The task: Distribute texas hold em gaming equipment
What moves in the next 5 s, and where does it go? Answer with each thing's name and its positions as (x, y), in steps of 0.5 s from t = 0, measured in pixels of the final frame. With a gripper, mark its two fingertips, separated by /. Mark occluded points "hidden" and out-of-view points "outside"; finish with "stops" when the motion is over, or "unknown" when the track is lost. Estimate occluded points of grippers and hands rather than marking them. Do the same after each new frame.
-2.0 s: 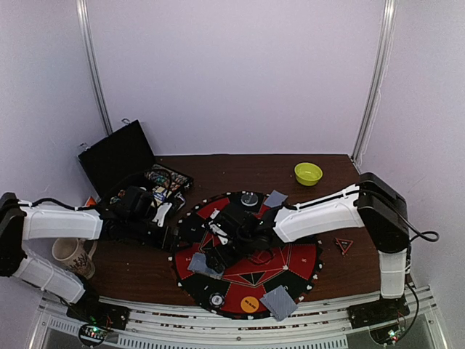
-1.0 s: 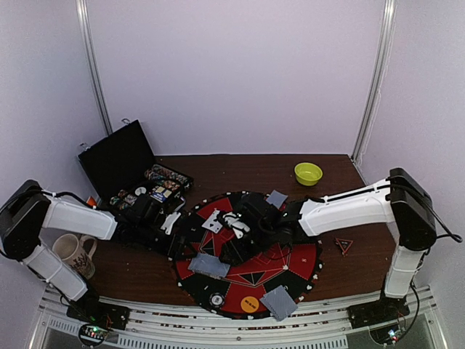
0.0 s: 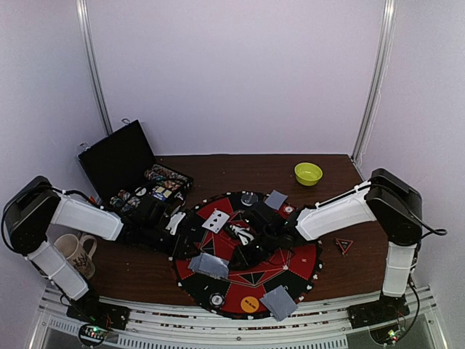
blue-backed playing card: (214, 265) (221, 259) (220, 244) (219, 245) (219, 245) (215, 210) hidden (236, 228) stops
left gripper: (196, 256)/(201, 252) (195, 259)/(199, 255) (201, 241)/(205, 231) (201, 239)/(204, 230) (206, 240)/(207, 236) (206, 210)/(208, 207) (246, 222)/(246, 218) (246, 237)/(246, 233) (253, 240)/(253, 234) (243, 242)/(244, 233) (217, 244)/(220, 233)
right gripper: (227, 266)/(230, 270) (234, 260)/(236, 264) (237, 243)/(240, 247) (236, 243)/(239, 246) (236, 242)/(242, 246) (264, 207)/(277, 218) (283, 194)/(294, 207) (283, 195)/(294, 208) (284, 196)/(295, 210) (277, 203)/(288, 215) (258, 222)/(270, 232)

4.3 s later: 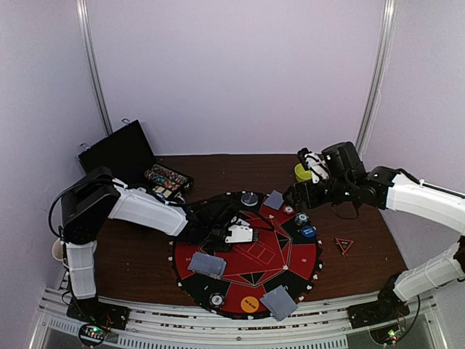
blue-backed playing card: (207, 264) (207, 264) (207, 264) (207, 264) (207, 264) (208, 264) (210, 264) (212, 265) (217, 265) (219, 253) (220, 242)
left gripper: (253, 241)/(253, 233) (227, 243)/(229, 233) (201, 244)/(205, 233) (181, 250)/(187, 239) (188, 261)/(194, 256) (192, 262)/(197, 257) (194, 262)/(198, 256) (194, 261)/(199, 256) (195, 261)/(199, 256) (197, 249)/(201, 242) (204, 239)/(206, 233)
right gripper: (284, 196)/(295, 209) (265, 215)/(277, 226) (246, 234)/(258, 243) (224, 251)/(236, 259) (205, 258)/(217, 271) (210, 261)/(222, 277) (218, 263)/(227, 276) (224, 264)/(230, 272) (229, 263)/(234, 268) (234, 249)/(237, 253) (235, 237)/(239, 241)

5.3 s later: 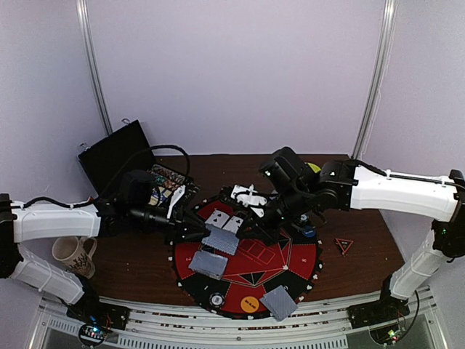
blue-backed playing card: (221, 239) hidden hidden (254, 234) (252, 237) (251, 237) (249, 238) (249, 238) (249, 238) hidden hidden
left gripper: (208, 236)/(209, 233) (237, 230)/(237, 226) (265, 223)/(265, 219) (270, 247)/(270, 242) (272, 250)/(272, 245) (270, 252)/(270, 245) (268, 246)/(268, 236) (238, 234)/(240, 223) (182, 248)/(187, 238) (187, 259)/(192, 253) (191, 260)/(196, 255)
right gripper: (235, 233)/(240, 238) (273, 207)/(278, 216) (310, 180)/(316, 194) (310, 180)/(316, 194) (310, 180)/(316, 195) (308, 181)/(315, 195) (304, 184)/(311, 197) (281, 201)/(291, 213) (240, 236)/(251, 246) (217, 260)/(225, 269) (219, 262)/(227, 273)

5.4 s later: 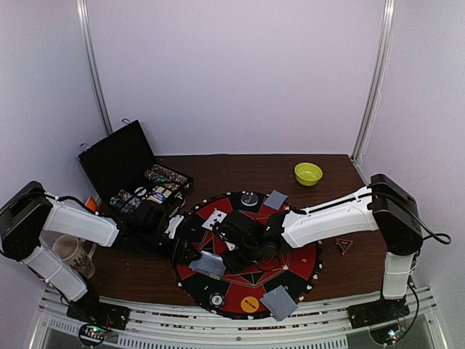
blue-backed playing card: (209, 263) (209, 264) (209, 263) (209, 262) (215, 262) (221, 252) (224, 244) (218, 250) (208, 217) (209, 208) (216, 203)
left gripper: (196, 260)/(201, 255) (202, 259)/(207, 254) (204, 259)/(209, 254) (204, 259)/(209, 254) (204, 259)/(209, 255) (204, 248)/(208, 240) (203, 238)/(206, 228) (207, 250)/(208, 246) (198, 226)/(199, 222) (200, 225)/(201, 217) (200, 225)/(202, 215)
right gripper: (222, 257)/(232, 273) (227, 256)/(238, 273) (222, 261)/(232, 274) (222, 260)/(231, 274) (229, 256)/(237, 271) (236, 247)/(241, 256) (239, 238)/(243, 242) (232, 244)/(238, 249) (228, 214)/(237, 223) (224, 204)/(229, 211) (226, 199)/(227, 204)

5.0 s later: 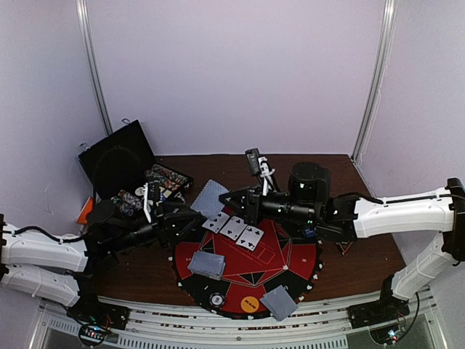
blue-backed playing card: (210, 200) (274, 232) (269, 242) (267, 247) (267, 246) (267, 246) hidden hidden hidden hidden hidden
left gripper: (201, 224)/(203, 214) (193, 237)/(198, 223) (194, 239)/(199, 225) (194, 241)/(200, 227) (193, 244)/(199, 231) (192, 249)/(198, 239) (191, 257)/(196, 249) (191, 264)/(195, 259) (194, 262)/(199, 257) (198, 262)/(203, 257) (200, 263)/(205, 257)
right gripper: (219, 196)/(221, 201) (280, 226)/(283, 230) (276, 237)/(279, 241) (274, 242)/(277, 246) (273, 240)/(279, 244) (262, 242)/(272, 247) (238, 252)/(247, 260) (215, 262)/(224, 272) (221, 261)/(230, 273) stops

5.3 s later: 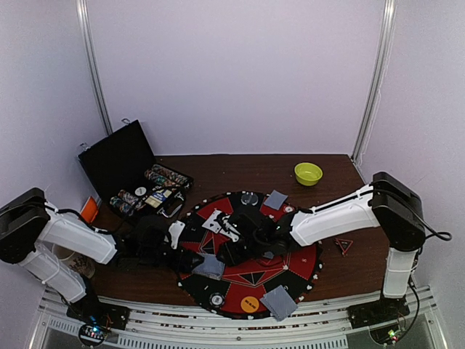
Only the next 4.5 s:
blue-backed playing card: (209, 265) (209, 263) (218, 265) (220, 266) (221, 267) (220, 265) (223, 250) (223, 239) (219, 239) (199, 188)
left gripper: (200, 263)/(205, 258) (197, 267)/(201, 261) (200, 266)/(204, 261) (200, 265)/(204, 260) (200, 265)/(204, 260) (199, 266)/(203, 261) (198, 256)/(201, 247) (200, 244)/(202, 235) (203, 240)/(205, 236) (186, 202)/(187, 196)
right gripper: (217, 257)/(228, 266) (217, 260)/(226, 273) (227, 260)/(236, 273) (226, 260)/(237, 269) (228, 263)/(235, 268) (231, 262)/(234, 266) (235, 246)/(238, 250) (237, 235)/(240, 239) (234, 235)/(238, 241) (215, 198)/(231, 218)

